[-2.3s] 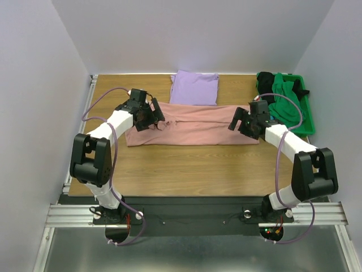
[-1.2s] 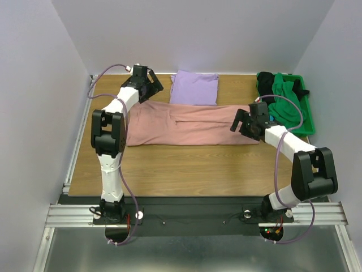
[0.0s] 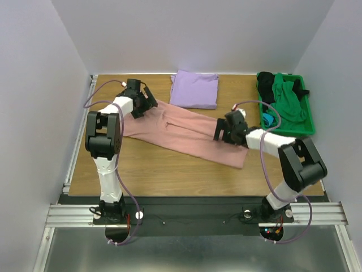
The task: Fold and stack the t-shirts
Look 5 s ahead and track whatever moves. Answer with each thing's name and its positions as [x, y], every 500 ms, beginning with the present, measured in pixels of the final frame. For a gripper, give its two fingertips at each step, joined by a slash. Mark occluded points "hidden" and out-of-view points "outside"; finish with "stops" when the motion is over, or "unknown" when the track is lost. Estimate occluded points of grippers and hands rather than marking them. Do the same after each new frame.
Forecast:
pink printed t-shirt: [182, 133] [162, 136] [158, 131] [158, 131] [158, 131] [158, 131] [162, 134] [170, 142] [165, 138] [160, 136] [158, 135]
robot's left gripper: [143, 115]/[156, 106] [133, 101]/[145, 92] [134, 103]/[148, 95] [168, 150]/[186, 147] [182, 181]/[199, 186] [184, 180]/[193, 184] [196, 185]/[196, 185] [215, 195]/[215, 195] [186, 165]/[186, 165] [164, 153]/[164, 153] [154, 151]/[155, 151]
robot's right gripper: [215, 138]/[232, 141] [188, 169]/[205, 170] [191, 157]/[208, 159] [212, 147]/[228, 153] [215, 155]/[230, 160] [213, 158]/[221, 160] [221, 158]/[221, 158] [231, 155]/[231, 155] [208, 131]/[208, 131] [185, 120]/[185, 120] [176, 120]/[177, 120]

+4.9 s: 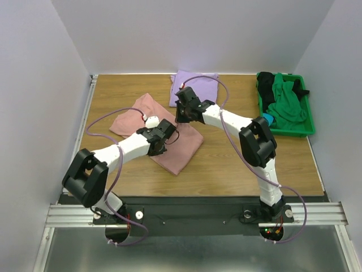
pink printed t-shirt: [158, 135] [158, 135] [158, 135] [158, 135] [158, 135] [164, 141] [188, 154] [191, 156] [185, 153] stops
robot's left gripper: [156, 151]/[156, 151] [141, 150]/[159, 143] [158, 148]/[176, 144] [179, 163]/[194, 165] [176, 169]/[187, 170] [184, 175]/[184, 175] [222, 188]/[222, 188] [209, 170]/[209, 170] [177, 152]/[177, 152] [158, 151]/[162, 150] [147, 155]/[165, 149]
robot's right gripper: [177, 119]/[178, 119] [170, 121]/[186, 120] [200, 137]/[218, 140] [198, 139]/[212, 143] [198, 142]/[201, 143] [204, 145]/[205, 145] [232, 145]/[234, 146] [220, 130]/[222, 131] [193, 119]/[194, 119] [179, 124]/[184, 124] [179, 128]/[196, 127]

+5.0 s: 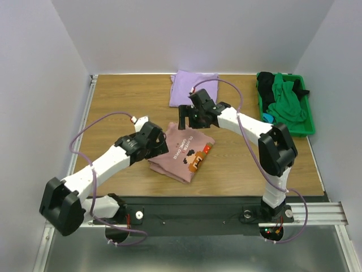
pink printed t-shirt: [183, 153] [183, 153] [186, 159] [186, 164] [188, 164] [191, 164] [191, 164] [193, 143] [197, 105] [196, 88] [195, 86]
robot's left gripper: [147, 155]/[165, 149] [156, 166]/[172, 158] [157, 166]/[172, 158] [157, 167]/[172, 159] [174, 159]/[176, 158] [177, 158]/[177, 157] [177, 158]/[178, 158] [179, 144]/[181, 144] [183, 97]/[185, 97] [180, 79]/[181, 79] [179, 80]/[181, 79]
robot's right gripper: [179, 128]/[196, 127] [190, 146]/[206, 146] [192, 172]/[207, 175] [190, 171]/[206, 173] [202, 159]/[219, 162] [213, 162]/[230, 168] [210, 162]/[218, 165] [207, 141]/[207, 141] [215, 99]/[215, 99] [215, 79]/[215, 79] [212, 78]/[212, 78]

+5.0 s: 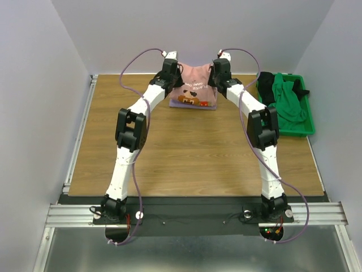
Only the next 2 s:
robot's left gripper: [179, 80]/[181, 80] [168, 81]/[183, 78] [149, 80]/[166, 74] [140, 140]/[154, 131] [132, 145]/[146, 135]
robot's right gripper: [212, 78]/[212, 78] [211, 75]/[227, 78] [221, 77]/[238, 82] [232, 139]/[248, 146] [236, 147]/[249, 155]

